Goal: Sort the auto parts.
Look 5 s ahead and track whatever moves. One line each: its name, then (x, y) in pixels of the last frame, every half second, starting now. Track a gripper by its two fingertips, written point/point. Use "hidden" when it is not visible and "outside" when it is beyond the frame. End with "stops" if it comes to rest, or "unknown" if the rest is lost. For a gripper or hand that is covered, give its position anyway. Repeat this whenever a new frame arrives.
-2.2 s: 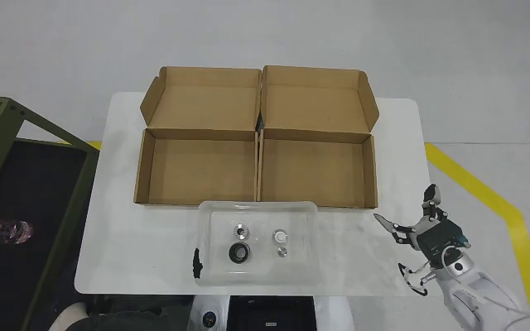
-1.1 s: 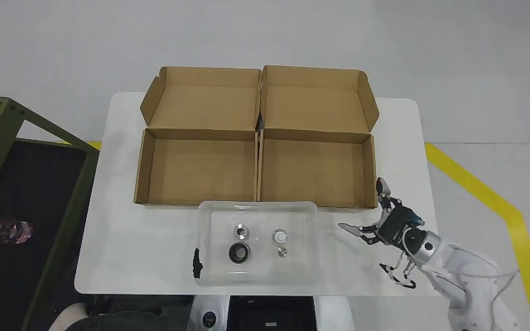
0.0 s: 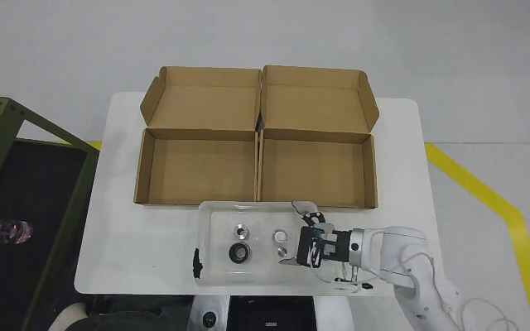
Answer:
small white-capped bottle: (280, 237) (280, 237) (280, 237) (279, 237) (269, 237) (273, 222) (280, 202) (286, 181) (292, 160) (289, 156) (286, 152)
robot's right gripper: (281, 265)/(291, 205) (274, 269)/(281, 210) (273, 257)/(278, 216) (270, 245)/(272, 228) (261, 247)/(262, 229) (264, 236)/(265, 216) (281, 214)/(285, 193) (285, 194)/(290, 173) (284, 167)/(290, 150) (280, 156)/(287, 142) (278, 155)/(285, 142)

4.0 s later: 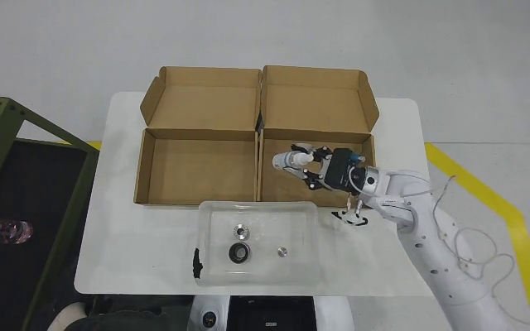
small white-capped bottle: (292, 160) (289, 156) (286, 152) stops
robot's right gripper: (284, 167)/(290, 150) (280, 156)/(287, 142) (278, 155)/(285, 142) (275, 156)/(286, 138) (272, 159)/(286, 129) (269, 197)/(283, 147) (266, 246)/(270, 192) (271, 267)/(270, 217) (274, 268)/(274, 224) (280, 264)/(279, 231) (278, 250)/(278, 243)

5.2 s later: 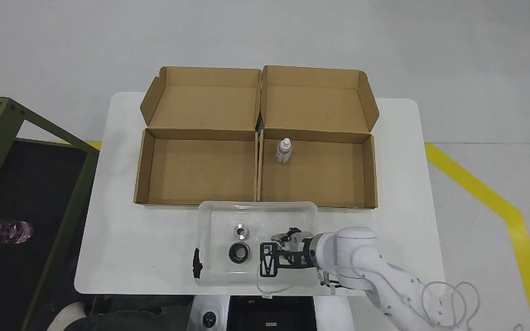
small silver metal plug: (279, 247) (267, 236) (258, 222) (264, 201) (285, 174) (301, 158) (306, 156) stops
robot's right gripper: (276, 248)/(276, 241) (266, 241)/(266, 234) (253, 226)/(254, 218) (256, 203)/(257, 195) (278, 178)/(280, 170) (294, 160)/(297, 153) (300, 157)/(303, 152) (301, 158)/(304, 153) (301, 159)/(304, 154) (296, 162)/(305, 147) (294, 161)/(303, 142)

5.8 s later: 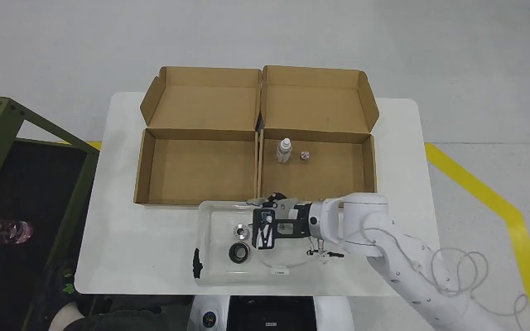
silver metal bushing: (241, 232) (241, 232) (241, 232) (240, 232) (240, 232) (236, 233) (229, 231) (223, 225) (226, 209) (227, 173) (229, 163)
robot's right gripper: (250, 226)/(251, 201) (240, 242)/(239, 217) (244, 241)/(243, 217) (246, 241)/(246, 217) (241, 243)/(240, 218) (237, 240)/(235, 225) (226, 243)/(224, 226) (219, 236)/(217, 218) (220, 217)/(220, 198) (220, 186)/(222, 168) (222, 164)/(226, 149)

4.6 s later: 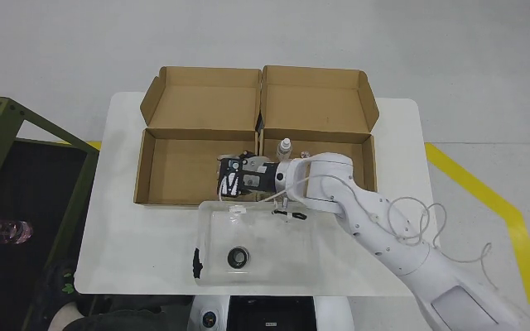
silver metal bushing: (227, 166) (229, 162) (232, 158) (234, 155) hidden hidden (234, 155) stops
robot's right gripper: (219, 180)/(222, 162) (224, 161)/(228, 146) (228, 161)/(232, 148) (229, 163)/(233, 150) (221, 165)/(227, 142) (206, 175)/(210, 147) (210, 219)/(211, 187) (222, 257)/(219, 223) (235, 270)/(232, 234) (239, 277)/(235, 236) (236, 276)/(231, 237)

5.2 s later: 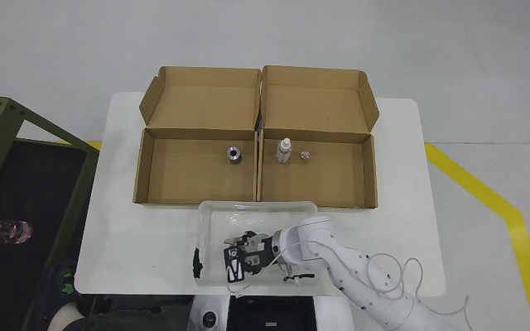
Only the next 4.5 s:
black ring bearing: (236, 256) (228, 253) (225, 245) (231, 226) (228, 205) (222, 186) (220, 172) (224, 169) stops
robot's right gripper: (233, 272)/(229, 240) (226, 266)/(223, 241) (223, 261)/(221, 234) (228, 242)/(228, 214) (227, 217)/(228, 188) (216, 200)/(218, 171) (217, 187)/(220, 162) (220, 182)/(224, 160) (225, 185)/(229, 164) (225, 190)/(230, 162)

